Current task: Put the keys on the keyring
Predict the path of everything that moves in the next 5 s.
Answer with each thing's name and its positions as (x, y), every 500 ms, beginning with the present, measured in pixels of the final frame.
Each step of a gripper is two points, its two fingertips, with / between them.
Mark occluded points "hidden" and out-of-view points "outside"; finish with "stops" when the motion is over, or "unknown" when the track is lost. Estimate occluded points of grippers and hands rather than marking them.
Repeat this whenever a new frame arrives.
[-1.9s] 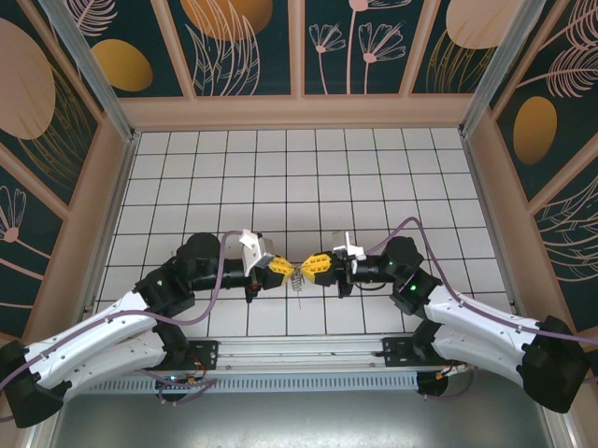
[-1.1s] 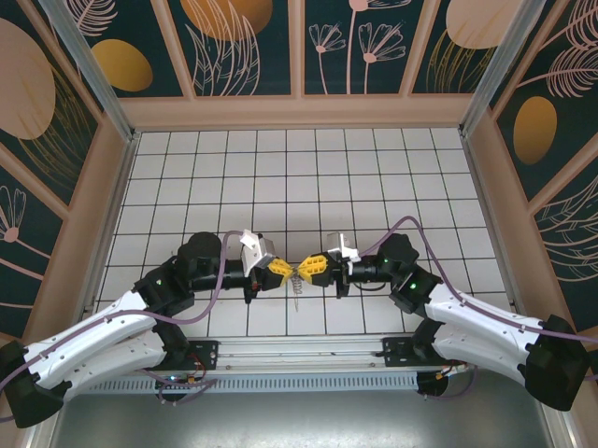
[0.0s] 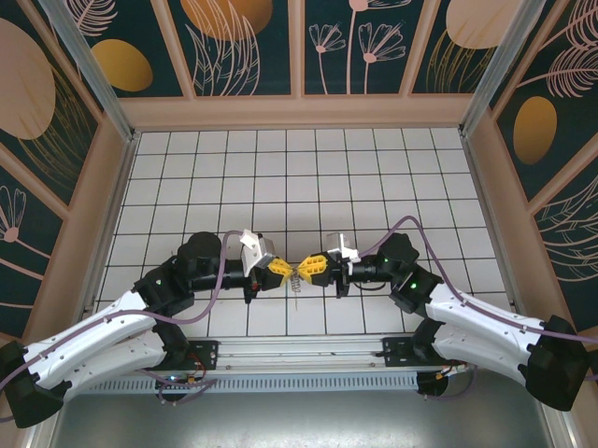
black-headed key: (298, 269) (298, 268) (297, 267) (296, 271) (297, 275) (300, 277) (298, 276) (298, 280) stops
robot's right gripper: (299, 270)/(299, 270) (299, 270)/(299, 270) (298, 269)/(298, 269) (297, 272)/(297, 272) (298, 278)/(298, 278) (301, 280)/(301, 280) (310, 288)/(309, 276) (302, 277)/(303, 269) (299, 277)/(299, 269) (298, 274)/(298, 273) (296, 270)/(296, 270)

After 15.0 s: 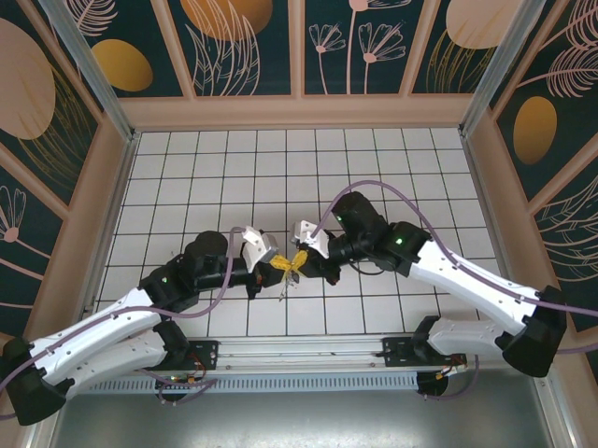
black-headed key: (293, 277) (293, 279) (292, 278) (296, 277) (295, 276) (294, 274) (293, 270) (291, 267) (289, 264) (289, 268) (289, 271)

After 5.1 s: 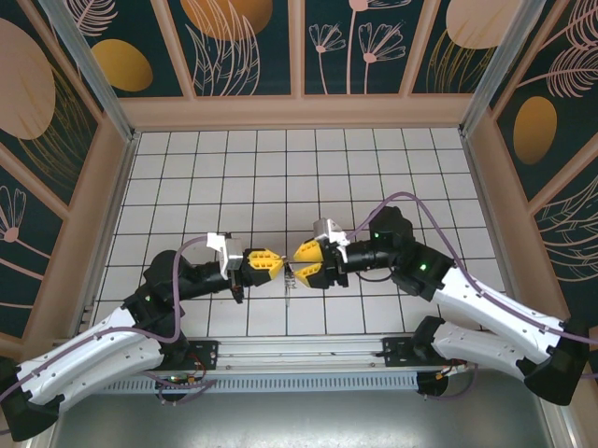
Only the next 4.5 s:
metal plate with keyrings: (289, 285) (286, 290) (284, 293) (284, 293) (285, 297) (286, 297) (283, 294) (282, 291) (287, 289) (290, 287)
black-headed key: (289, 272) (291, 278) (292, 282) (291, 284) (289, 287) (291, 289) (289, 286) (288, 283) stops
robot's left gripper: (282, 261)/(282, 261) (283, 271)/(283, 271) (285, 274)/(285, 274) (284, 274)/(284, 274) (284, 274)/(284, 274) (286, 274)/(286, 274) (283, 272)/(283, 272) (283, 273)/(283, 273) (285, 271)/(285, 271) (286, 268)/(286, 268)
robot's right gripper: (295, 274)/(295, 259) (301, 283)/(299, 277) (300, 284)/(297, 277) (295, 279)/(295, 278) (294, 279)/(294, 279) (293, 279)/(292, 278) (295, 275)/(294, 273) (301, 278)/(297, 262) (293, 272)/(291, 264) (290, 267)/(290, 266)

